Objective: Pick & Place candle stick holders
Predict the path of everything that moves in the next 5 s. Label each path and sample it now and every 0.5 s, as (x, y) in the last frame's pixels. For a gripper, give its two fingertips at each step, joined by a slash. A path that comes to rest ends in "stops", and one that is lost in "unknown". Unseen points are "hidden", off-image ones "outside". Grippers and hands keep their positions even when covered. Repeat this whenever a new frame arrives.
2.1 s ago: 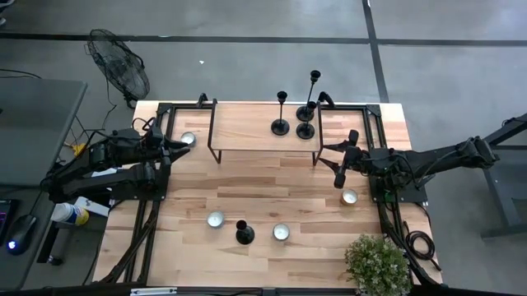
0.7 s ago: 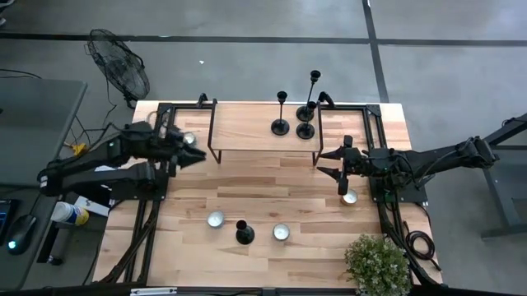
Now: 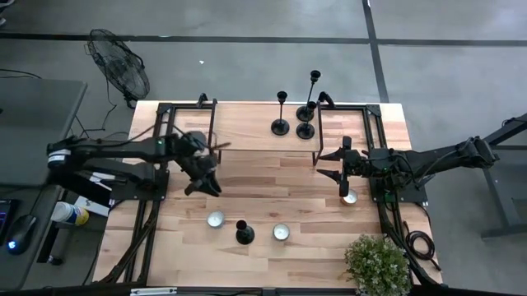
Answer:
black candlestick holder: (245, 233) (245, 233) (245, 233) (245, 233) (245, 233) (247, 230) (253, 223) (258, 215) (267, 194) (270, 180) (270, 179)
robot's left gripper: (222, 192)/(219, 196) (229, 207)/(221, 215) (239, 215)/(230, 227) (251, 218)/(243, 231) (257, 224)/(248, 237) (252, 231)/(248, 236) (251, 233)/(250, 234) (268, 217)/(267, 219) (279, 189)/(279, 191) (281, 172)/(281, 174) (282, 170)/(282, 172)
robot's right gripper: (316, 170)/(317, 159) (316, 170)/(317, 159) (316, 170)/(317, 159) (316, 170)/(317, 159) (316, 171)/(317, 160) (316, 172)/(317, 161) (316, 173)/(317, 162) (316, 173)/(316, 162) (313, 179)/(312, 167) (292, 183)/(292, 171) (268, 186)/(269, 173)

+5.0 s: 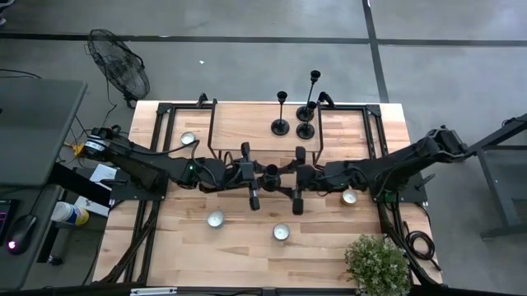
black candlestick holder: (270, 179) (270, 180) (270, 182) (273, 180) (282, 166) (287, 149) (291, 136) (285, 134) (274, 132) (271, 129) (275, 127)
robot's left gripper: (282, 170)/(282, 172) (282, 170)/(282, 172) (282, 170)/(282, 172) (281, 168)/(283, 176) (252, 146)/(256, 161) (210, 128)/(215, 141) (189, 122)/(194, 135) (186, 124)/(191, 137) (180, 121)/(186, 134) stops
robot's right gripper: (268, 186)/(269, 173) (266, 182)/(267, 175) (267, 179)/(267, 178) (269, 174)/(269, 174) (279, 160)/(279, 160) (284, 142)/(284, 142) (291, 128)/(291, 128) (284, 127)/(284, 127) (272, 125)/(272, 125) stops

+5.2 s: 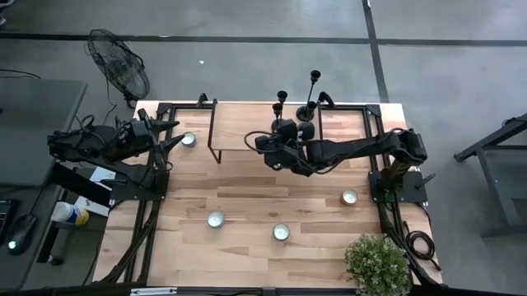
robot's right gripper: (276, 121)/(276, 121) (279, 115)/(279, 115) (280, 112)/(280, 112) (277, 113)/(277, 113) (277, 115)/(278, 115) (276, 119)/(280, 118) (277, 121)/(284, 118) (281, 127)/(288, 123) (291, 126)/(298, 122) (288, 143)/(294, 138) (292, 160)/(297, 155)

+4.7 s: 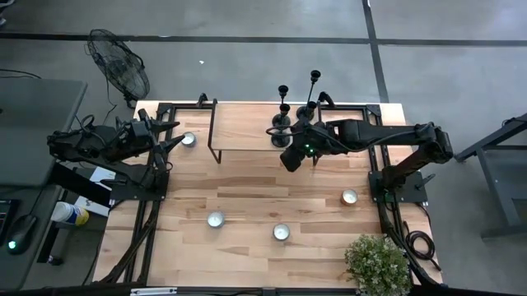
robot's right gripper: (287, 149)/(292, 144) (299, 168)/(304, 163) (327, 174)/(334, 170) (334, 191)/(342, 188) (339, 198)/(346, 196) (338, 199)/(345, 197) (341, 196)/(348, 194) (341, 195)/(348, 193) (342, 197)/(348, 195) (342, 196)/(346, 195) (343, 197)/(343, 197)

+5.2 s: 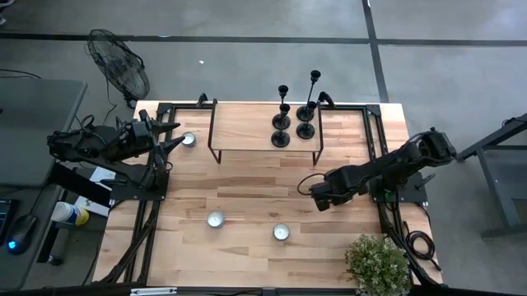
small candle in amber cup: hidden hidden (291, 200) (271, 194) hidden hidden hidden hidden hidden hidden hidden
robot's right gripper: (338, 199)/(338, 199) (303, 207)/(303, 207) (288, 207)/(288, 207) (268, 201)/(268, 201) (250, 197)/(250, 197) (247, 196)/(247, 196) (248, 196)/(248, 196) (249, 197)/(249, 197) (249, 197)/(249, 197) (248, 198)/(249, 195) (250, 197)/(251, 191)

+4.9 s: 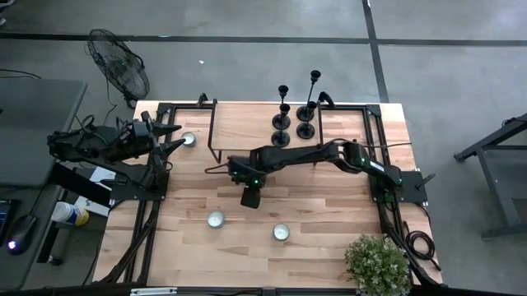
robot's left gripper: (183, 127)/(187, 139) (183, 127)/(187, 139) (183, 127)/(187, 139) (184, 129)/(187, 141) (184, 129)/(187, 141) (186, 135)/(188, 147) stops
robot's right gripper: (249, 197)/(250, 192) (261, 201)/(262, 195) (269, 203)/(270, 197) (284, 219)/(286, 214) (288, 230)/(291, 224) (284, 229)/(289, 225) (285, 229)/(290, 225) (286, 229)/(291, 225) (287, 229)/(292, 226) (290, 228)/(290, 228) (283, 225)/(283, 225)

